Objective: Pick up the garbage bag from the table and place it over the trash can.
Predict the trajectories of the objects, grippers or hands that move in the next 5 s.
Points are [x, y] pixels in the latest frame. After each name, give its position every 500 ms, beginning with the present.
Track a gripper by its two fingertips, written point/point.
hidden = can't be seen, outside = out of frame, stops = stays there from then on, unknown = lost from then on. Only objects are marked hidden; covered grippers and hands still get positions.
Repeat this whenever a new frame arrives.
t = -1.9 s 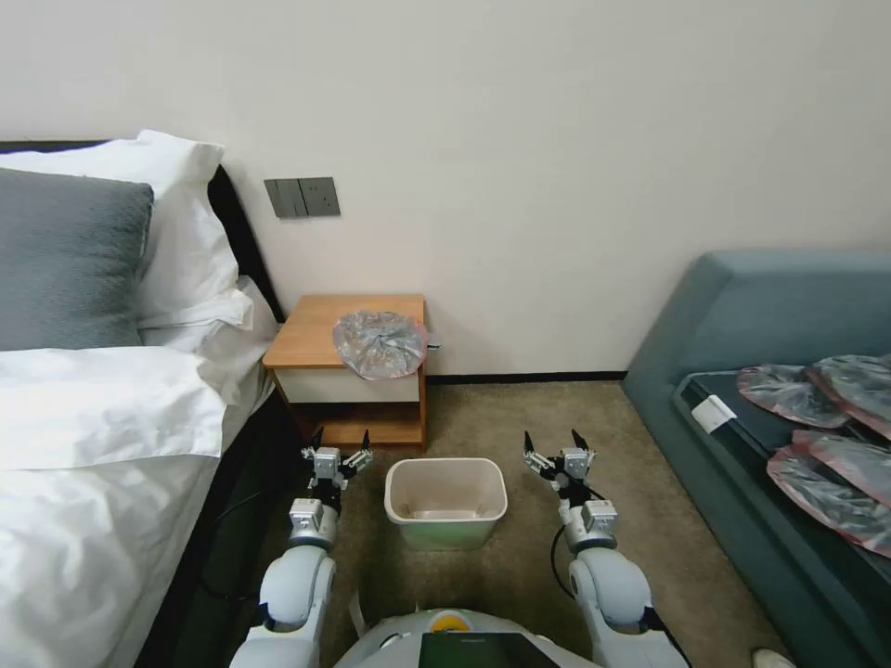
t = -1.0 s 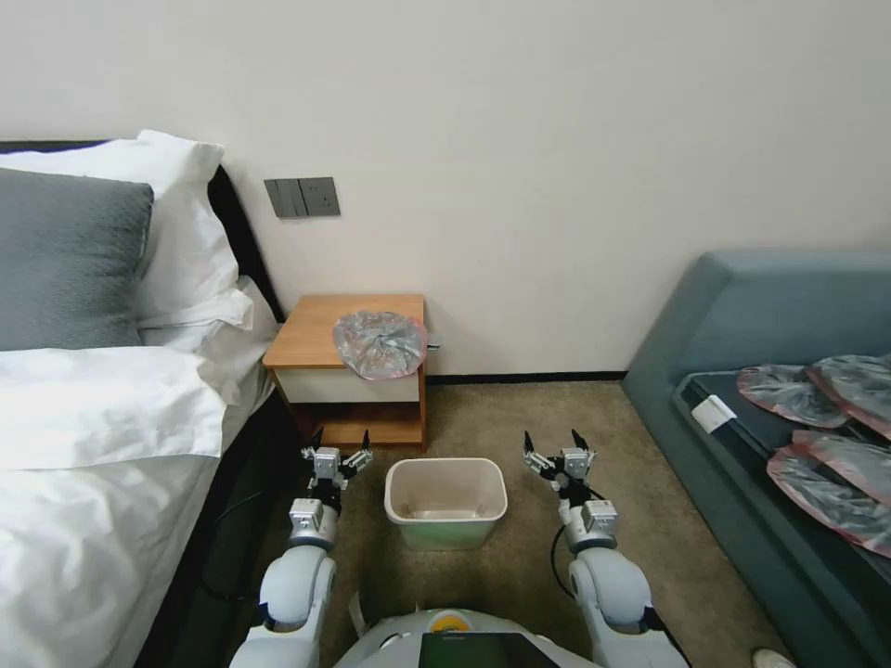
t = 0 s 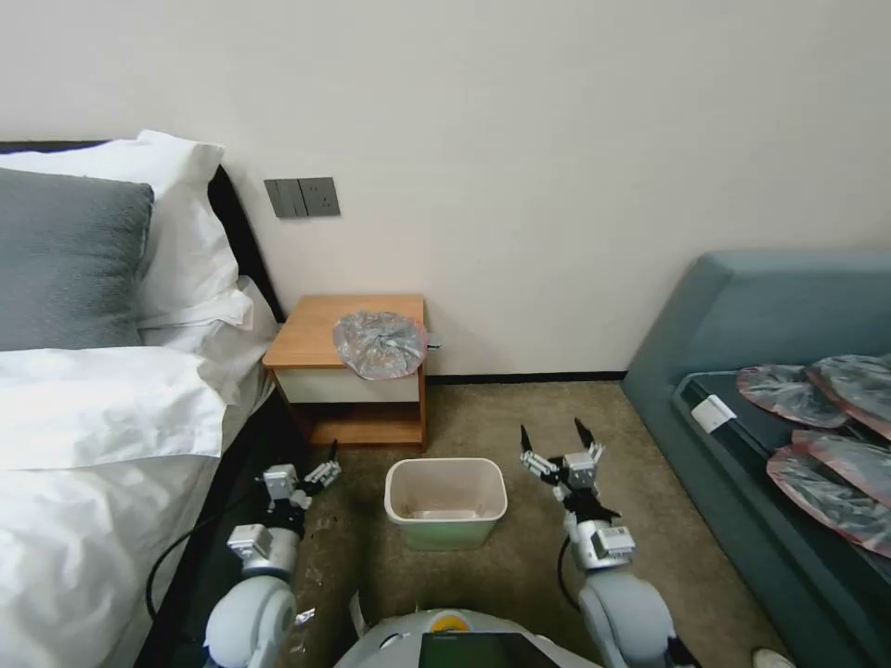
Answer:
gray garbage bag with red rim: [380, 344] [380, 344] [380, 344] [380, 344] [380, 344] [380, 344] [381, 344] [383, 356] [384, 402] [398, 472] [402, 490]
left gripper: [285, 445]/[336, 440] [295, 448]/[348, 445] [300, 446]/[351, 442] [303, 447]/[353, 442] [305, 449]/[353, 444] [306, 451]/[354, 446] [306, 451]/[354, 447] [288, 456]/[335, 447] [274, 451]/[319, 442] [274, 445]/[316, 438] [279, 441]/[320, 436]
right gripper: [522, 423]/[575, 417] [505, 394]/[543, 362] [471, 378]/[493, 344] [450, 367]/[464, 336] [440, 358]/[449, 334] [429, 350]/[433, 333] [427, 345]/[430, 340] [431, 354]/[432, 350] [437, 402]/[440, 398] [442, 461]/[445, 456] [446, 481]/[452, 466]

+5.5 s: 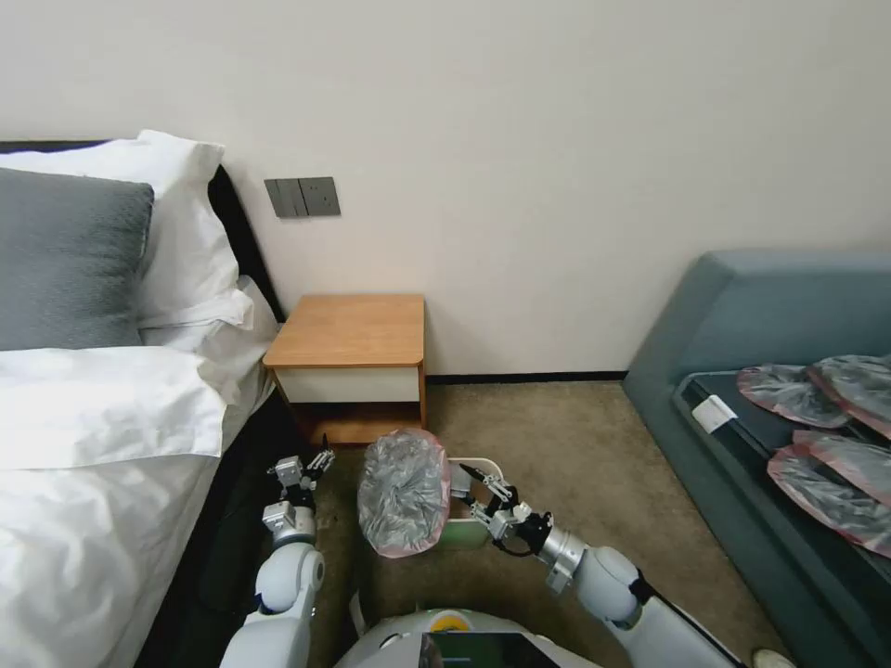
gray garbage bag with red rim: [404, 493] [418, 504] [422, 497] [419, 502] [420, 502] [420, 502] [420, 502] [421, 502] [423, 500] [417, 498] [414, 502]
left gripper: [285, 438]/[324, 434] [285, 434]/[324, 430] [285, 424]/[330, 419] [298, 425]/[343, 421] [328, 431]/[373, 429] [355, 454]/[399, 455] [369, 473]/[411, 472] [371, 477]/[410, 476] [376, 481]/[406, 479] [386, 490]/[398, 488] [391, 491]/[398, 490]
right gripper: [450, 491]/[459, 463] [479, 500]/[496, 454] [483, 479]/[504, 434] [486, 494]/[500, 444] [499, 496]/[505, 441] [495, 491]/[503, 435] [491, 493]/[501, 436] [490, 498]/[500, 441] [489, 499]/[499, 443] stops

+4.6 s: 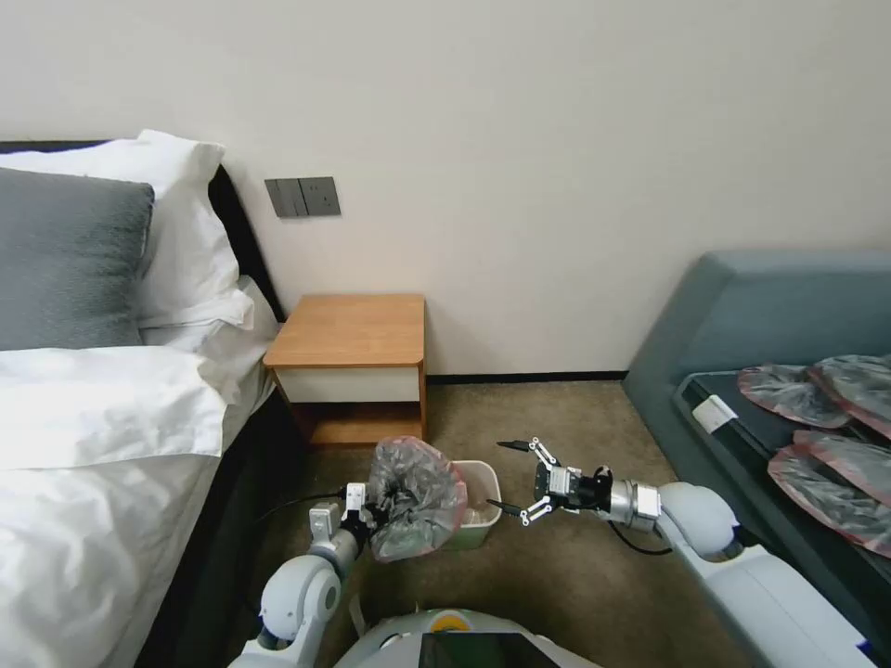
gray garbage bag with red rim: [415, 498] [414, 502] [405, 482] [400, 469] [399, 461] [397, 454] [397, 451] [395, 454] [402, 454] [413, 451] [425, 447]
green and cream trash can: [440, 505] [437, 512] [430, 480] [426, 463] [424, 455] [421, 447] stops
left gripper: [388, 491]/[397, 490] [391, 491]/[398, 490] [383, 466]/[390, 466] [377, 452]/[384, 452] [373, 445]/[380, 445] [368, 437]/[375, 437] [366, 434]/[373, 434] [365, 434]/[372, 434] [362, 438]/[370, 438] [363, 435]/[370, 435] [363, 430]/[370, 430]
right gripper: [486, 500]/[497, 443] [482, 497]/[493, 440] [460, 444]/[494, 403] [443, 424]/[483, 393] [430, 426]/[463, 402] [417, 428]/[444, 410] [414, 425]/[434, 414] [420, 424]/[429, 420] [437, 406]/[443, 403] [464, 407]/[469, 404] [491, 415]/[496, 412]

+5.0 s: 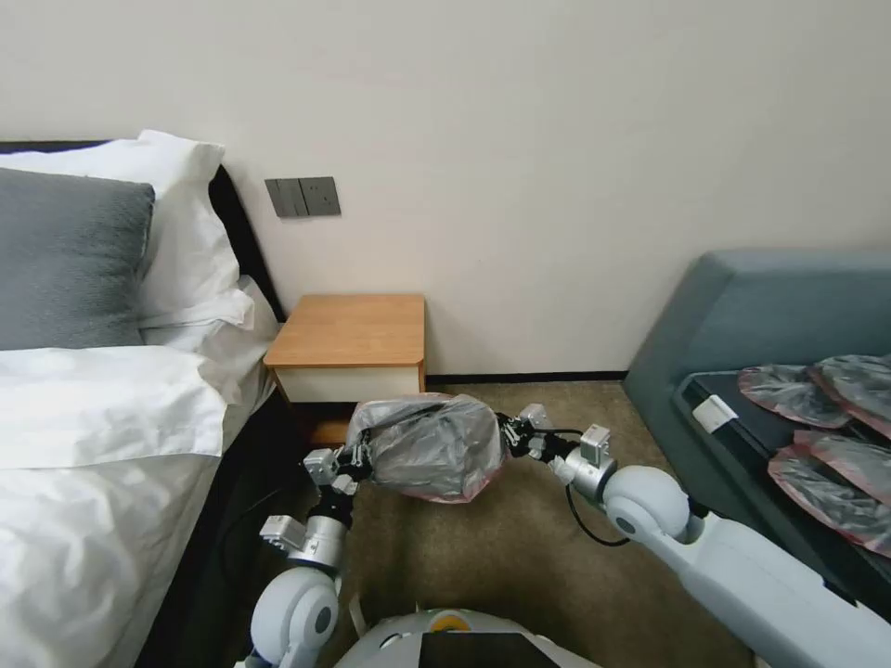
gray garbage bag with red rim: [425, 447] [430, 439] [412, 432] [398, 433] [400, 427] stops
green and cream trash can: [418, 445] [421, 442] [404, 436] [395, 436] [394, 430] [395, 431] [395, 431] [396, 429] [397, 426] [395, 425] [390, 423]
left gripper: [363, 430]/[370, 430] [367, 432]/[374, 432] [351, 436]/[358, 436] [341, 438]/[348, 438] [340, 436]/[347, 436] [341, 437]/[348, 437] [341, 437]/[348, 437] [341, 436]/[348, 436] [342, 435]/[349, 435] [340, 433]/[347, 433] [335, 433]/[342, 433]
right gripper: [491, 415]/[496, 412] [498, 410]/[503, 406] [481, 403]/[493, 394] [458, 420]/[492, 404] [440, 446]/[479, 449] [431, 446]/[464, 447] [431, 447]/[449, 447] [438, 449]/[444, 449] [443, 455]/[449, 454] [449, 469]/[454, 465] [449, 452]/[474, 443]

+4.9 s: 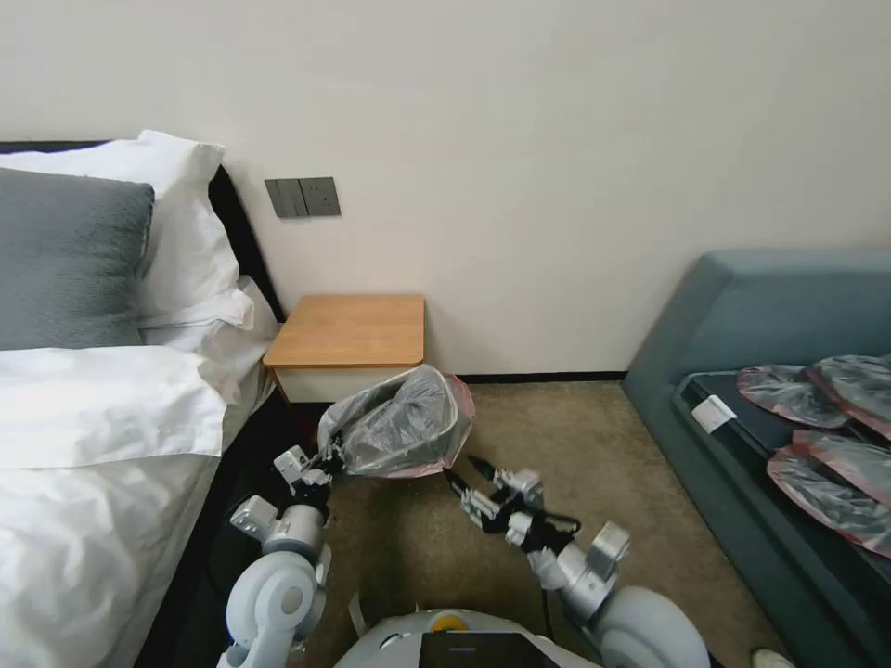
gray garbage bag with red rim: [400, 424] [398, 423] [397, 422] [397, 423] [395, 424] [398, 424] [409, 426] [412, 426] [398, 417] [402, 437] [403, 443]
green and cream trash can: [390, 423] [388, 422] [387, 420] [390, 422] [390, 422] [395, 423] [409, 426] [412, 429] [398, 420] [402, 439] [403, 444]
right gripper: [443, 468]/[466, 455] [473, 388]/[504, 395] [466, 387]/[489, 399] [457, 390]/[473, 399] [458, 392]/[464, 394] [465, 398]/[471, 398] [477, 412]/[483, 411] [482, 419]/[487, 416] [489, 404]/[512, 401] [440, 405]/[469, 371] [420, 422]/[439, 400]

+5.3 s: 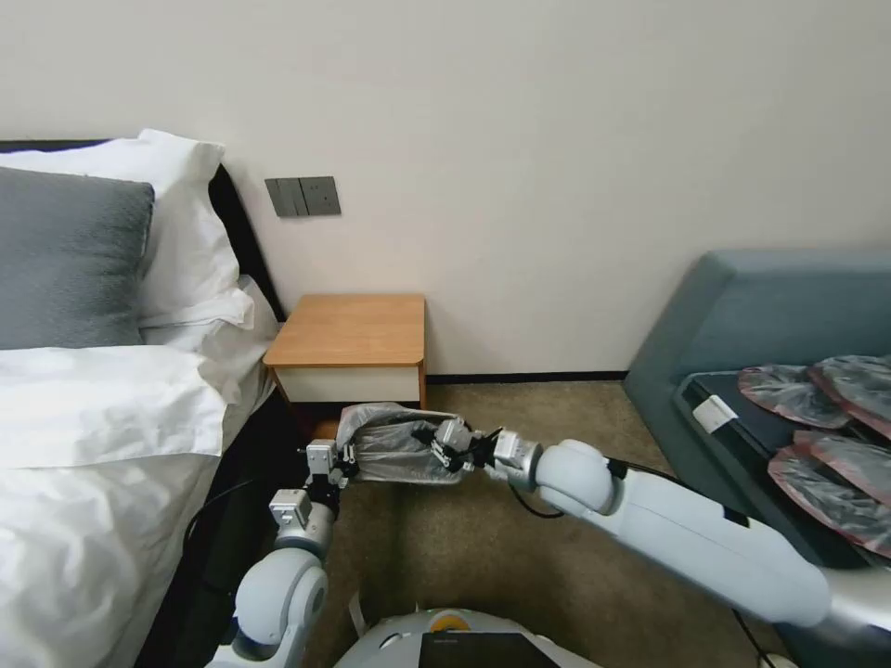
gray garbage bag with red rim: [404, 444] [412, 456] [416, 461] [416, 466] [416, 470] [418, 482] [423, 502] [427, 509] stops
green and cream trash can: [404, 445] [412, 458] [416, 463] [416, 467] [416, 472] [418, 485] [423, 506] [427, 513] stops
left gripper: [345, 443]/[352, 443] [358, 450]/[365, 450] [365, 452]/[372, 452] [363, 459]/[370, 459] [359, 467]/[366, 467] [359, 478]/[366, 478] [366, 493]/[373, 493] [368, 499]/[379, 498] [357, 492]/[384, 489] [343, 473]/[382, 470] [324, 441]/[372, 440]
right gripper: [412, 434]/[422, 427] [397, 450]/[403, 445] [387, 455]/[393, 451] [402, 440]/[411, 431] [422, 420]/[436, 405] [450, 394]/[476, 376] [469, 377]/[510, 358] [461, 383]/[501, 363] [456, 386]/[497, 367] [455, 392]/[498, 375] [462, 404]/[507, 388]

